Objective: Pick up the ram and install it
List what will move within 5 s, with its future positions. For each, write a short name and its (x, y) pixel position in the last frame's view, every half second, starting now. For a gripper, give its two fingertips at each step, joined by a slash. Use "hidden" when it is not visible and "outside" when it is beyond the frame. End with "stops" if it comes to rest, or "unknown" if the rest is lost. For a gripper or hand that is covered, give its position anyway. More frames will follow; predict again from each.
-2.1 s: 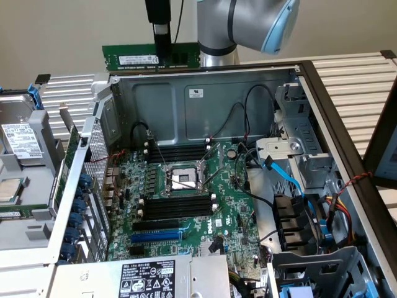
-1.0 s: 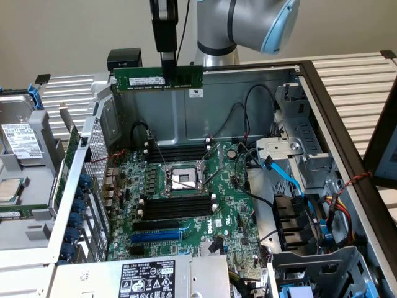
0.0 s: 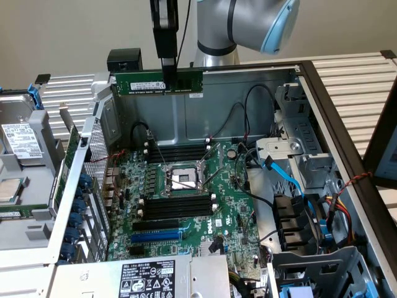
green RAM stick: (160, 83) (160, 83) (160, 85) (161, 89) (161, 95) (161, 101) (162, 107) (165, 113) (168, 119) (169, 125) (169, 131)
black gripper: (171, 88)/(171, 85) (171, 89)/(171, 85) (171, 90)/(171, 87) (171, 94)/(171, 91) (171, 100)/(171, 97) (172, 106)/(172, 103) (173, 112)/(173, 109) (175, 117)/(175, 114) (178, 123)/(178, 120) (179, 128)/(179, 125) (179, 134)/(179, 131)

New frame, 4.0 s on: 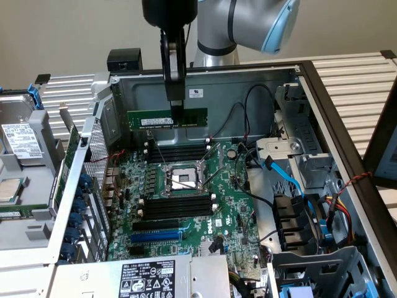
green RAM stick: (168, 119) (169, 125) (169, 131) (170, 136) (170, 142) (170, 146) (171, 151) (171, 154) (172, 157) (172, 161) (173, 165)
black gripper: (178, 123)/(178, 120) (179, 128)/(179, 125) (179, 134)/(179, 131) (180, 139)/(180, 136) (180, 145)/(180, 142) (180, 149)/(180, 146) (180, 154)/(180, 151) (181, 158)/(181, 154) (181, 160)/(181, 157) (182, 164)/(182, 161) (182, 168)/(182, 165)

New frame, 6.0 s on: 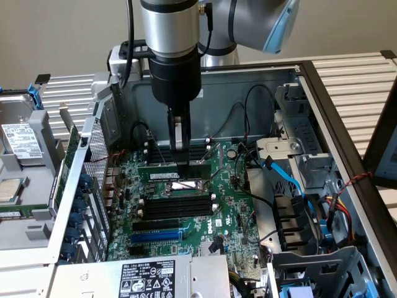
green RAM stick: (174, 173) (175, 178) (175, 182) (176, 185) (176, 185) (176, 186) (176, 188) (176, 189) (176, 190) stops
black gripper: (183, 176)/(183, 173) (183, 180)/(183, 177) (184, 184)/(184, 181) (184, 186)/(184, 183) (184, 187)/(184, 184) (184, 188)/(184, 185) (185, 189)/(185, 186) (185, 191)/(185, 188) (185, 192)/(185, 189) stops

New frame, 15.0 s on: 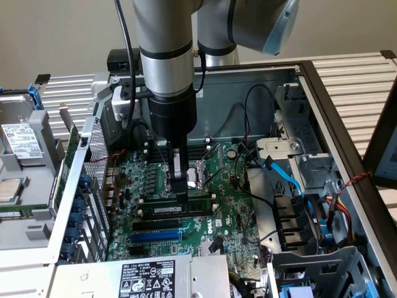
black gripper: (182, 203)/(182, 192) (182, 202)/(181, 192) (181, 201)/(180, 191) (180, 200)/(180, 190) (179, 199)/(179, 189) (179, 197)/(178, 191) (178, 196)/(178, 193) (177, 198)/(177, 195) stops

